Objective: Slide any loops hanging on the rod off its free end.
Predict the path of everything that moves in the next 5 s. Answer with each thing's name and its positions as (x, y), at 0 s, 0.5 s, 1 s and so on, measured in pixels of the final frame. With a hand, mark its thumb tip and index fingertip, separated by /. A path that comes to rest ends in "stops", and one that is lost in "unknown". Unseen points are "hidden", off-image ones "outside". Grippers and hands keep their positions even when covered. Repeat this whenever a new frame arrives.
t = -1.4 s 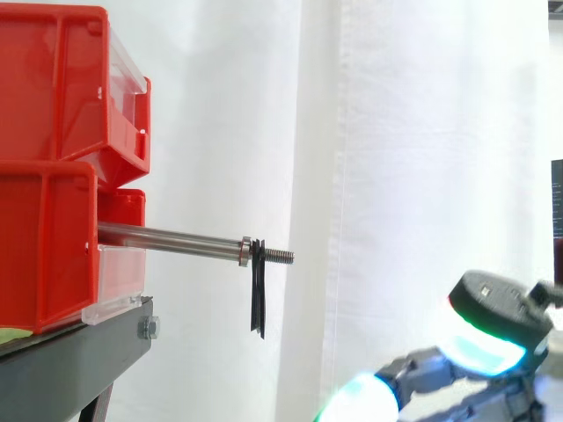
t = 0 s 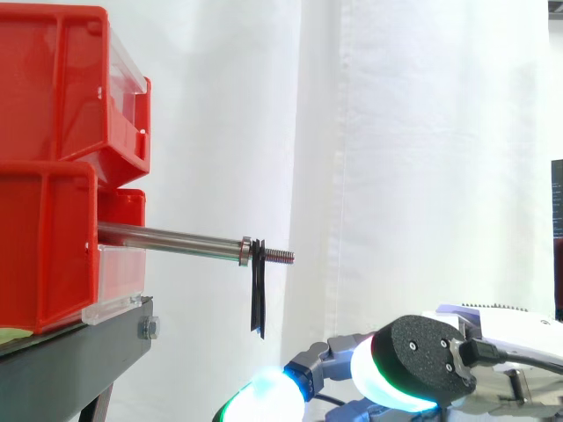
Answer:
robot hand with glowing fingertips: (362, 374)/(259, 413) (333, 338)/(234, 384) (304, 303)/(209, 355) (280, 275)/(189, 331) (278, 281)/(191, 330) (276, 331)/(193, 361) (274, 341)/(197, 364) (264, 313)/(193, 333) (262, 316)/(201, 337) (270, 321)/(211, 338) (270, 314)/(214, 332)

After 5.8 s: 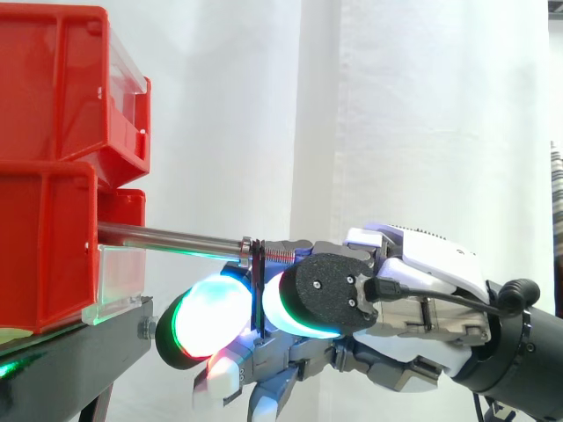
black rubber band: (262, 289) (258, 286) (256, 292) (290, 317) (350, 327) (377, 304) (396, 255) (411, 251) hidden hidden hidden
black rubber band: (258, 287) (254, 284) (253, 291) (286, 317) (345, 328) (373, 306) (393, 257) (396, 246) (392, 244) (388, 243) (409, 263)
black rubber band: (254, 286) (252, 284) (251, 291) (283, 317) (341, 329) (369, 308) (388, 257) (382, 236) (378, 231) (381, 232) (389, 233)
threaded steel rod: (194, 244) (194, 244) (194, 247) (197, 255) (201, 261) stops
robot hand with glowing fingertips: (271, 304)/(219, 322) (266, 304)/(229, 318) (263, 315)/(235, 328) (297, 343)/(269, 356) (358, 346)/(332, 361) (387, 319)/(363, 336) (406, 247)/(384, 272) (413, 233)/(376, 251) (408, 228)/(375, 245) (402, 231)/(376, 246) (403, 228)/(378, 245)

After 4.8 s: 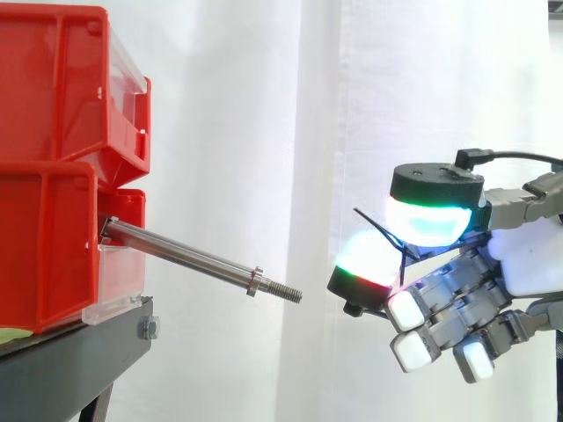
black rubber band: (391, 245) (437, 288) hidden hidden hidden hidden hidden hidden hidden hidden hidden
black rubber band: (386, 234) (392, 231) (408, 261) (417, 276) (416, 272) (415, 264) (419, 265) (438, 290) (509, 366) (536, 294) (491, 220)
robot hand with glowing fingertips: (407, 233)/(376, 246) (397, 220)/(380, 243) (410, 247)/(397, 270) (420, 253)/(406, 285) (426, 261)/(406, 281) (425, 259)/(404, 273) (430, 261)/(407, 274) (451, 288)/(427, 300) (521, 365)/(502, 379) (548, 287)/(529, 306) (508, 213)/(484, 230)

